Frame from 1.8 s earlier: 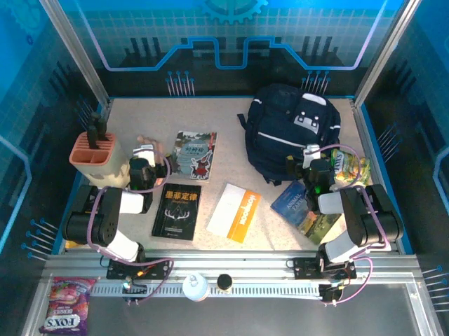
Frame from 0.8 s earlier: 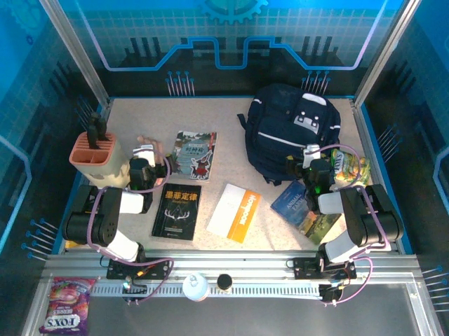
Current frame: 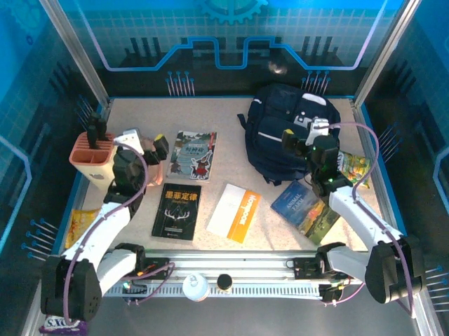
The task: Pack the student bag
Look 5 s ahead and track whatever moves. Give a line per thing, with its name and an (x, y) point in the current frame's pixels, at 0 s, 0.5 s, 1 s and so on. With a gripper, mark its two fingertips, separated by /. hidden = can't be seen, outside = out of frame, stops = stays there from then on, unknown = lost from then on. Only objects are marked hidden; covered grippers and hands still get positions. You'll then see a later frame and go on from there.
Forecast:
navy backpack: (290, 132) (290, 132) (281, 132) (265, 132) (259, 132) stops
teal illustrated book: (193, 156) (193, 156) (193, 156) (189, 155) (182, 153) stops
robot's left gripper: (134, 140)/(160, 136) (162, 145)/(183, 139) (175, 152)/(195, 146) (186, 157)/(205, 150) (205, 163)/(217, 155) (208, 160)/(213, 155) (206, 158)/(211, 154) (205, 154)/(211, 150) (209, 138)/(216, 134) (197, 133)/(211, 128) (240, 168)/(255, 172)
robot's right gripper: (290, 131)/(316, 133) (272, 138)/(295, 143) (268, 138)/(289, 144) (230, 137)/(248, 139) (275, 134)/(293, 143) (285, 152)/(300, 166) (287, 152)/(297, 162) (287, 155)/(288, 156) (291, 141)/(291, 142) (281, 151)/(282, 151) (278, 147)/(278, 147)

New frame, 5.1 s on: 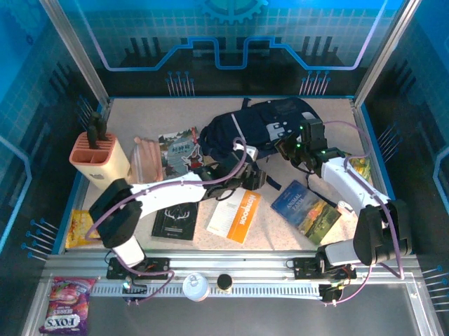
robot's left gripper: (247, 171)/(261, 175) (262, 155)/(272, 157) (263, 150)/(269, 151) (266, 150)/(267, 150) (243, 156)/(244, 156) (233, 156)/(236, 156) (233, 157)/(234, 157) (223, 162)/(223, 162) (234, 166)/(235, 166) (241, 168)/(241, 168) (241, 170)/(241, 170)
robot's right gripper: (277, 146)/(277, 147) (275, 141)/(276, 141) (275, 137)/(275, 138) (275, 137)/(275, 137) (275, 139)/(275, 140) (275, 140)/(275, 141) (275, 140)/(275, 141) (290, 142)/(290, 142) (293, 146)/(304, 160) (263, 167)/(271, 181) (259, 163)/(265, 177)

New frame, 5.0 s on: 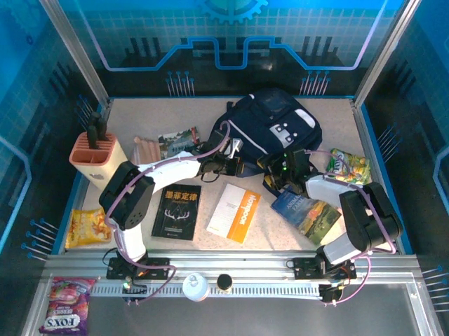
navy backpack: (267, 132) (267, 132) (267, 133) (264, 133) (262, 136) (261, 137) (261, 137) (262, 137) (263, 139) (261, 138) (257, 135)
robot's left gripper: (241, 169)/(241, 170) (241, 170)/(241, 170) (227, 165)/(227, 165) (233, 168)/(233, 168) (249, 173)/(250, 173) (253, 172)/(253, 172) (252, 173)/(253, 173) (233, 165)/(234, 165) (227, 161)/(227, 161) (220, 153)/(220, 153) (212, 144)/(220, 146)
robot's right gripper: (259, 163)/(265, 177) (257, 162)/(261, 173) (265, 167)/(266, 168) (277, 153)/(278, 154) (288, 153)/(300, 167) (272, 163)/(280, 184) (261, 170)/(266, 182) (273, 169)/(274, 172) (290, 160)/(291, 161) (296, 162)/(298, 164) (291, 160)/(293, 162)

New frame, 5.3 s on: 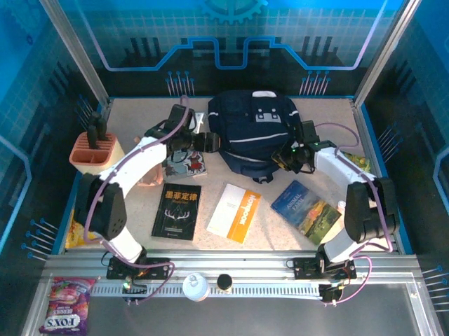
white and orange notebook: (234, 213) (234, 213) (234, 213) (234, 211) (232, 205) (232, 205) (230, 204) (230, 204) (231, 203) (232, 202) (225, 191)
robot's left gripper: (200, 143)/(216, 143) (194, 153)/(215, 150) (198, 175)/(217, 172) (209, 192)/(225, 189) (209, 199)/(223, 195) (210, 203)/(222, 200) (211, 206)/(220, 203) (209, 206)/(219, 203) (212, 206)/(217, 204) (221, 205)/(225, 203) (210, 197)/(210, 196)
robot's right gripper: (275, 159)/(278, 162) (275, 150)/(292, 157) (248, 197)/(261, 197) (243, 200)/(254, 199) (240, 194)/(252, 191) (239, 206)/(249, 205) (239, 203)/(247, 203) (239, 203)/(247, 203) (239, 203)/(247, 203) (240, 202)/(248, 202) (242, 195)/(253, 195)

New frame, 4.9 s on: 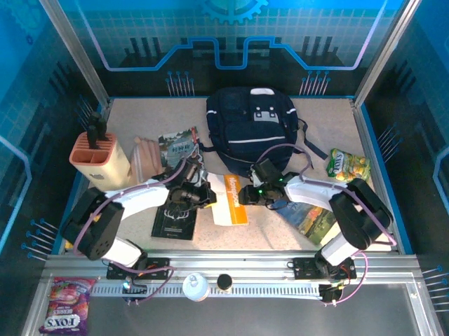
white and orange notebook: (227, 200) (214, 159) (204, 126) (204, 123) (214, 125) (246, 122) (289, 119) (317, 136) (317, 139) (318, 139) (313, 143)
robot's left gripper: (216, 202)/(217, 202) (200, 169)/(200, 169) (203, 133)/(204, 133) (202, 128)/(202, 128) (202, 132)/(203, 129) (202, 135)/(213, 123) (221, 141)/(237, 137) (253, 136)/(268, 150) (257, 146)/(265, 160) (253, 145)/(258, 155) (256, 148)/(257, 149)
robot's right gripper: (241, 200)/(251, 200) (244, 163)/(258, 169) (227, 136)/(235, 152) (218, 129)/(221, 140) (222, 131)/(222, 132) (247, 124)/(247, 124) (298, 127)/(298, 127) (322, 142)/(323, 142) (323, 144)/(324, 145) (323, 144)/(324, 145) (327, 149)/(328, 150)

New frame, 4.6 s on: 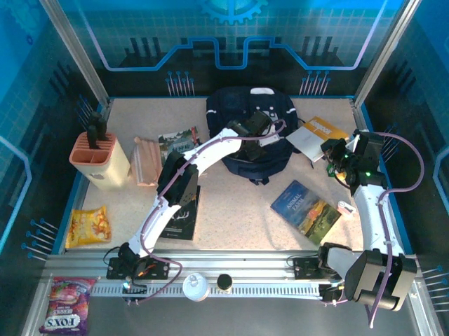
navy backpack: (252, 132) (253, 135) (253, 138) (254, 140) (256, 141) (255, 139) (254, 139) (253, 138) (248, 137) (244, 136) (241, 136)
white and orange notebook: (318, 139) (311, 144) (305, 148) (294, 149) (273, 138) (264, 133) (262, 131) (261, 131) hidden hidden hidden
robot's left gripper: (254, 146)/(258, 153) (256, 148)/(257, 149) (259, 133)/(260, 133) (266, 123)/(266, 123) (267, 120)/(268, 120) (264, 114)/(265, 114) (263, 114)/(264, 114) (263, 114)/(264, 114) (259, 113)/(259, 113) (255, 120)/(255, 120) (238, 133)/(252, 137)
robot's right gripper: (323, 144)/(324, 145) (329, 151)/(330, 152) (328, 156)/(329, 157) (300, 153)/(301, 154) (277, 141)/(278, 142) (265, 133)/(265, 135) (271, 137)/(271, 139) (262, 132)/(263, 135) (255, 133)/(258, 145) (274, 151)/(281, 165) (293, 175)/(308, 187)

